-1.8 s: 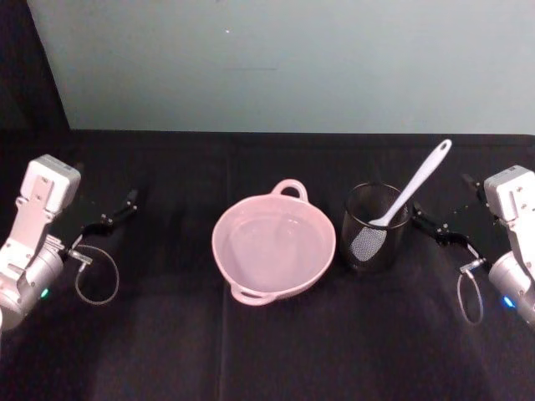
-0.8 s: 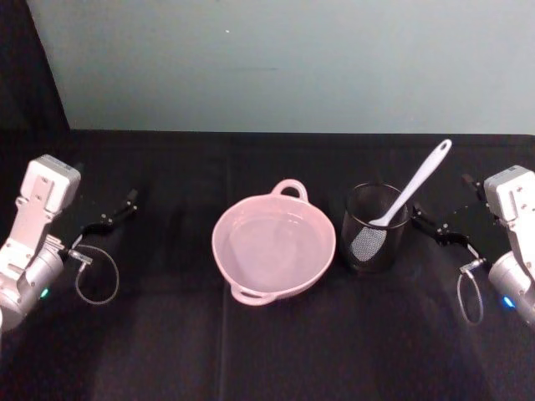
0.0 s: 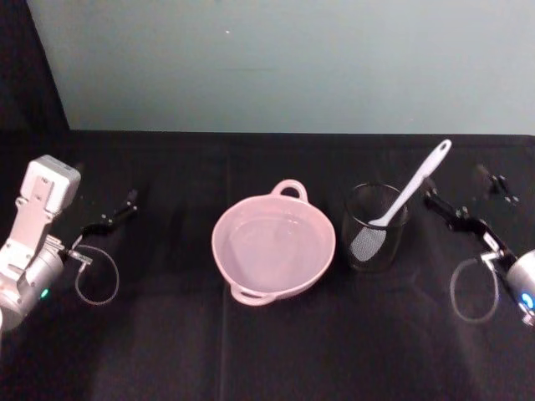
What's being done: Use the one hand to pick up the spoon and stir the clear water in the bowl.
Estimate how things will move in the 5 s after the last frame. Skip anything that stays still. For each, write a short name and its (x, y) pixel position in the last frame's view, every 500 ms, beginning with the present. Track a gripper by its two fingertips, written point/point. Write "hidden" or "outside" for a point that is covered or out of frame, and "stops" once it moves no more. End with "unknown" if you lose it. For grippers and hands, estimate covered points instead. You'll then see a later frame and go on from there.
white spatula spoon: (401, 201) (401, 201) (401, 198) (402, 182) (402, 167) (401, 148) (400, 128) (383, 112) (311, 149) (262, 196) (274, 187)
robot's right gripper: (423, 182)/(473, 170) (419, 141)/(453, 153) (414, 145)/(435, 156) (423, 154)/(429, 157) (421, 132)/(427, 133) (408, 65)/(414, 63) (405, 55)/(412, 52) (399, 54)/(406, 52) (274, 93)/(279, 89) (245, 161)/(250, 157) (243, 150)/(248, 146)

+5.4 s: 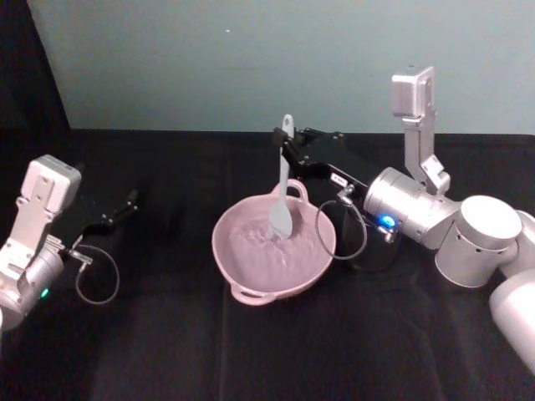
white spatula spoon: (283, 180) (269, 183) (254, 185) (264, 180) (295, 179) (276, 198) (254, 200) (285, 178) (292, 186) (246, 200) (241, 203)
robot's right gripper: (275, 135)/(280, 132) (274, 158)/(279, 154) (233, 165)/(238, 160) (253, 131)/(258, 128) (299, 130)/(305, 127) (260, 165)/(266, 161) (222, 161)/(227, 156) (273, 131)/(278, 128) (291, 141)/(296, 137) (225, 164)/(230, 159) (226, 145)/(232, 141)

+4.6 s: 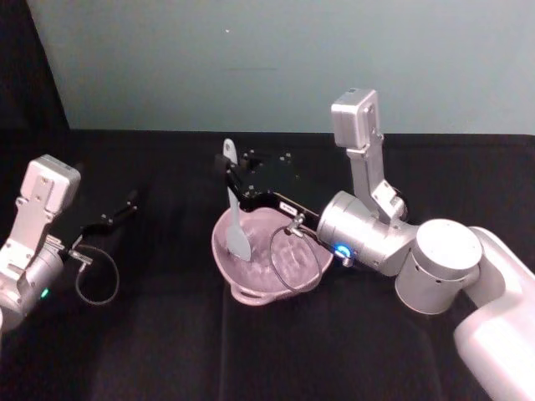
white spatula spoon: (234, 202) (242, 203) (250, 203) (258, 204) (262, 191) (279, 178) (301, 189) (243, 208) (243, 189) (276, 185) (296, 190)
robot's right gripper: (218, 161)/(223, 156) (240, 140)/(246, 136) (288, 136)/(293, 133) (241, 161)/(246, 157) (209, 151)/(214, 147) (268, 133)/(274, 130) (290, 143)/(295, 140) (229, 165)/(234, 161) (218, 146)/(223, 142) (288, 128)/(294, 125) (293, 145)/(298, 141)

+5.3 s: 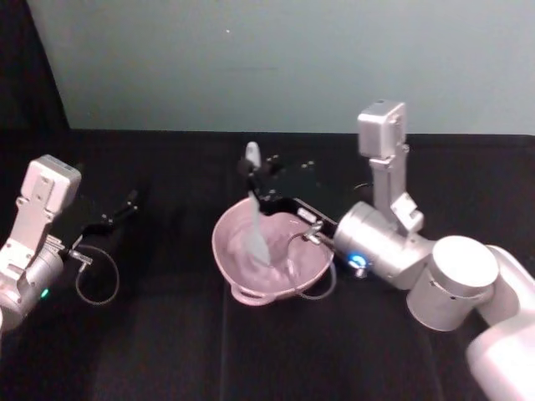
white spatula spoon: (255, 206) (231, 195) (288, 180) (287, 187) (252, 194) (273, 164) (330, 115) (373, 138) (388, 161) (384, 184) (395, 199)
robot's right gripper: (241, 163)/(247, 159) (213, 150)/(219, 146) (277, 134)/(282, 131) (289, 140)/(295, 136) (224, 159)/(230, 155) (260, 101)/(267, 96) (332, 56)/(338, 53) (383, 79)/(389, 76) (390, 106)/(396, 103) (395, 134)/(400, 133) (420, 147)/(430, 150)

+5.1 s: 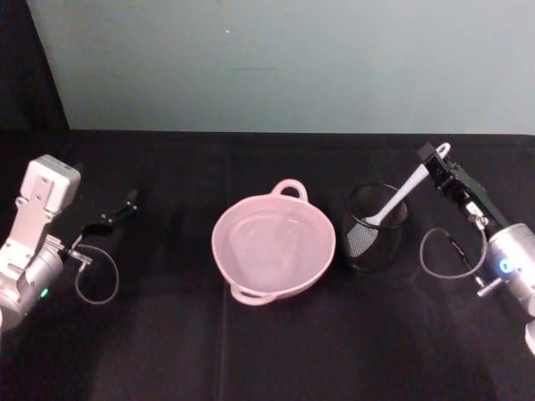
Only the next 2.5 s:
robot's right gripper: (423, 150)/(435, 155) (424, 161)/(455, 168) (441, 242)/(488, 231) (437, 205)/(486, 188) (432, 206)/(481, 190) (432, 206)/(481, 189)

